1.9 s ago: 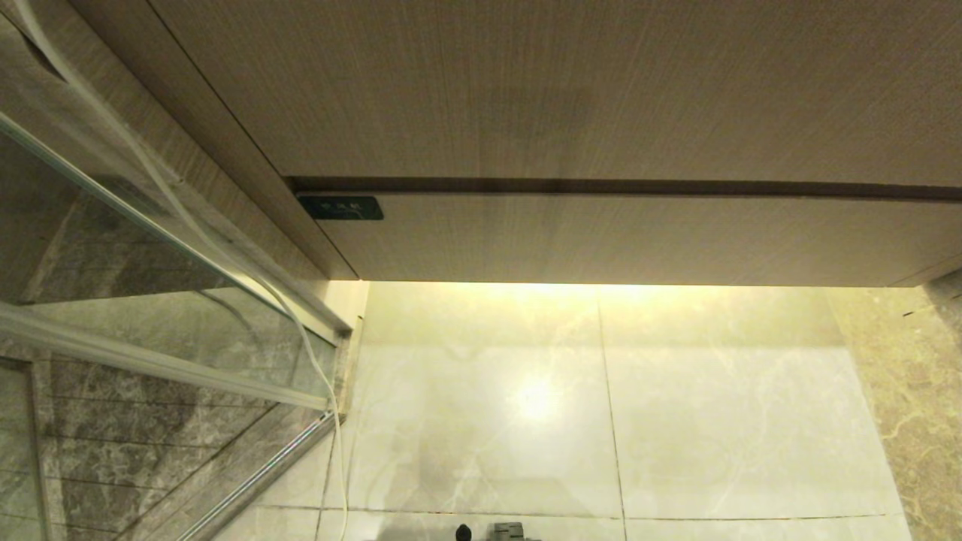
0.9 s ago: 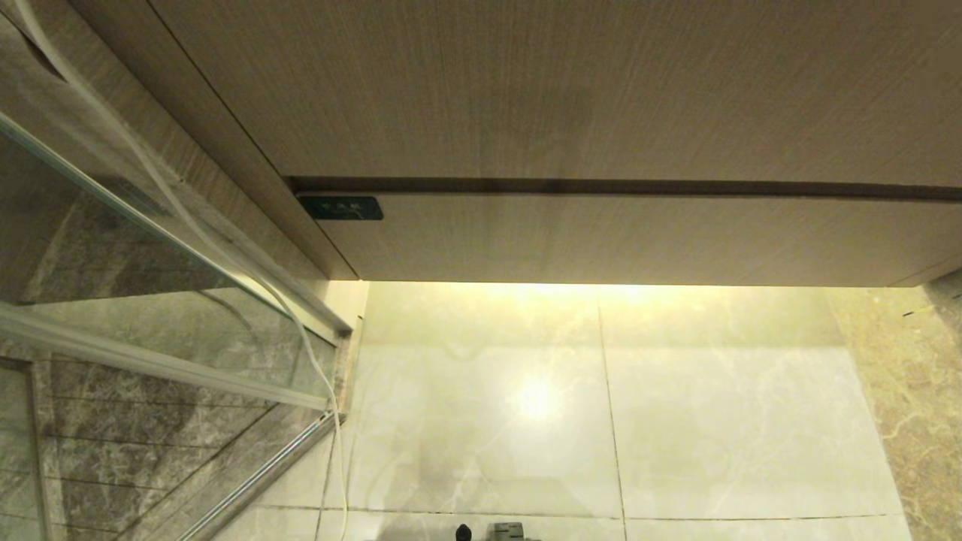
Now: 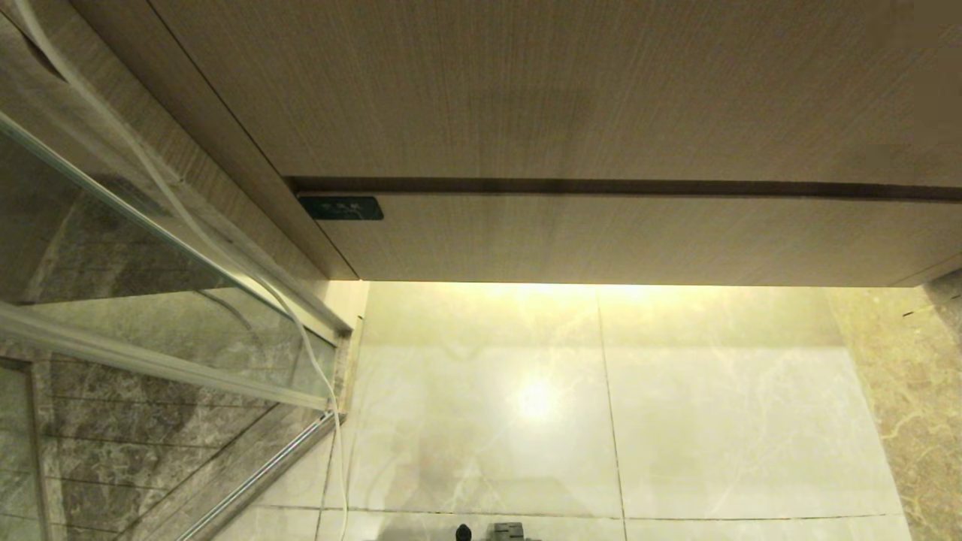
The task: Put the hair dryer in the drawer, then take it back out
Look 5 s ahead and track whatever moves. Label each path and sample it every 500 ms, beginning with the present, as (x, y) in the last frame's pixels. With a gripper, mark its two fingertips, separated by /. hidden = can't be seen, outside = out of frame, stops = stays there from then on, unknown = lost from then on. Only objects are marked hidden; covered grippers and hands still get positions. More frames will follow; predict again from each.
robot's right gripper: outside outside outside outside outside outside (822, 299)/(822, 296) (764, 288)/(764, 285) (761, 297)/(761, 294) (735, 264)/(736, 261) (730, 259)/(731, 257)

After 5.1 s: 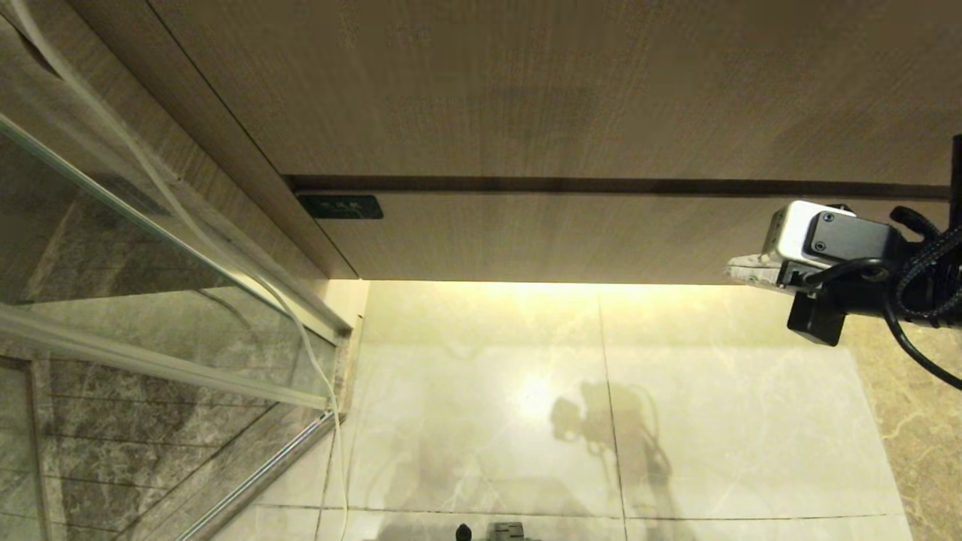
light wooden drawer: (624, 237) (624, 237) (624, 237) (624, 237) (624, 237) (624, 237) (624, 237) (625, 248) (629, 273) (633, 291) (636, 321)
robot's right gripper: (729, 258)/(729, 256) (710, 277)/(725, 229) (699, 260)/(729, 186) (686, 259)/(717, 179) (673, 251)/(704, 174) (666, 246)/(697, 171) (657, 250)/(687, 179) (661, 298)/(680, 228) (681, 331)/(696, 258) (737, 371)/(750, 290) (819, 403)/(835, 301)

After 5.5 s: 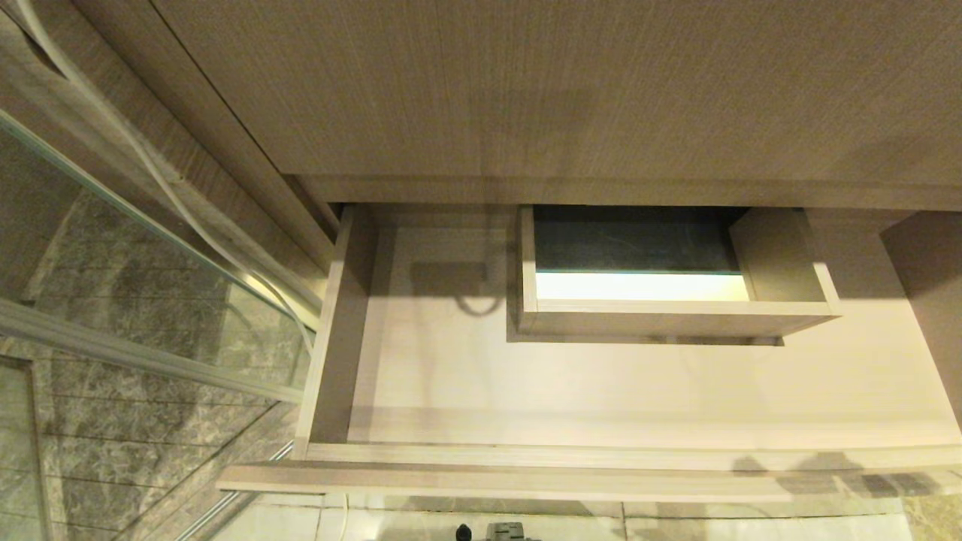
light wooden drawer: (640, 353) (643, 372) (643, 374) (643, 376) (643, 376) (643, 376) (643, 376) (643, 376) (643, 376) (645, 378) (676, 398)

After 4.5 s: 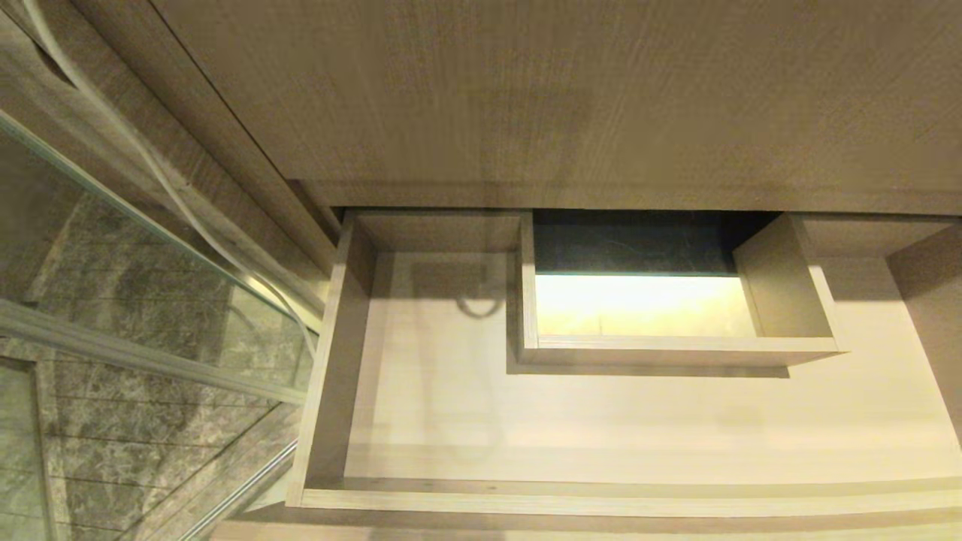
light wooden drawer: (643, 377) (674, 397) (711, 413) (713, 416) (705, 420) (689, 426) (678, 429) (680, 430) (682, 434) (688, 455) (698, 489)
white hair dryer with cord: hidden hidden hidden hidden (824, 6) (776, 67) (745, 110) (747, 116) (750, 121) (769, 146) (797, 205)

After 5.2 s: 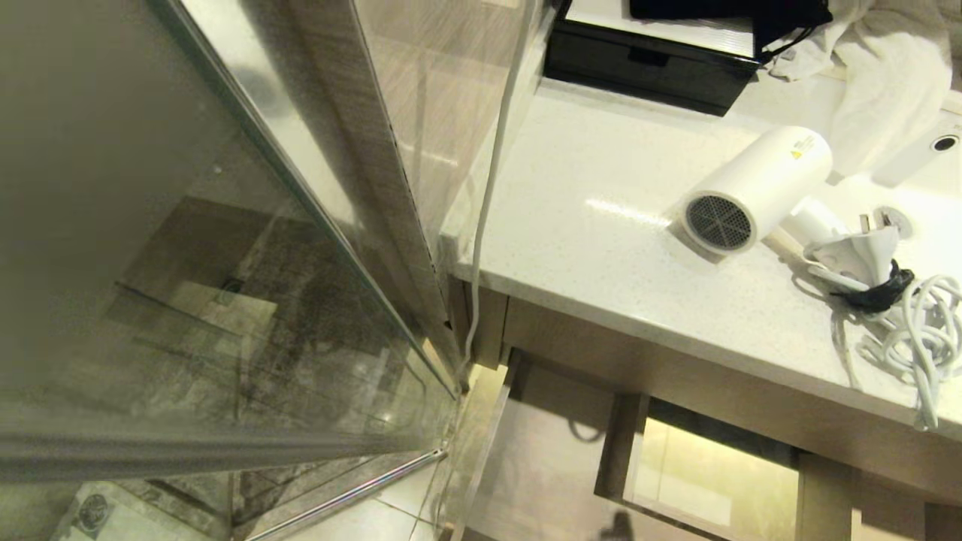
light wooden drawer: (702, 503) (706, 521) stops
white hair dryer with cord: (809, 228) (822, 258) stops
robot's right gripper: outside outside outside outside outside outside outside (948, 334)/outside (909, 314)/(936, 251) (864, 300)/(893, 231) (831, 288)/(862, 220)

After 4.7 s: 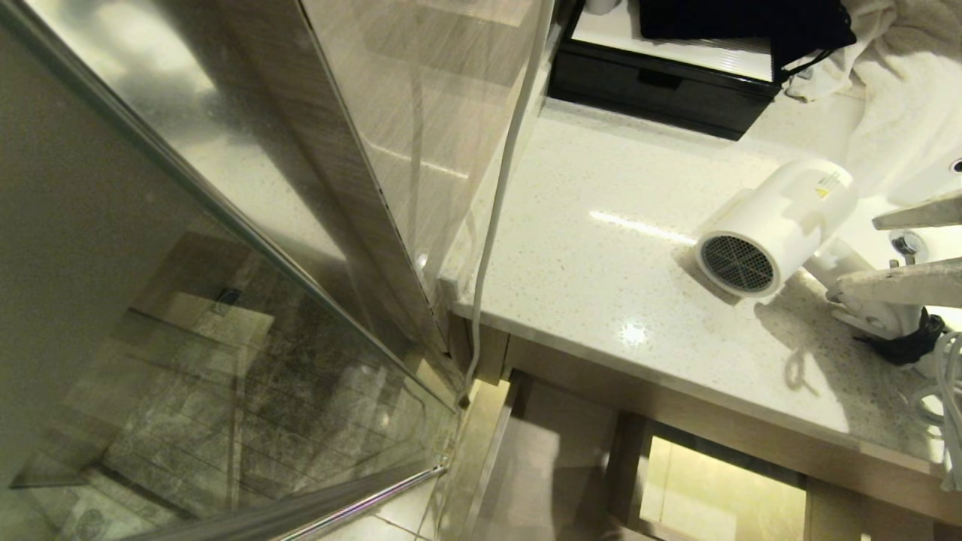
white hair dryer with cord: (822, 260) (822, 260) (822, 260) (822, 260) (820, 261) (818, 261) (823, 264) (864, 256) (918, 244) (954, 231) (960, 221)
robot's right gripper: (844, 286)/(876, 218) (823, 291)/(852, 221) (804, 302)/(829, 231) (791, 305)/(815, 235) (781, 304)/(805, 236) (785, 288)/(796, 255) (802, 286)/(812, 258) (857, 284)/(866, 258) (909, 273)/(919, 246) outside outside

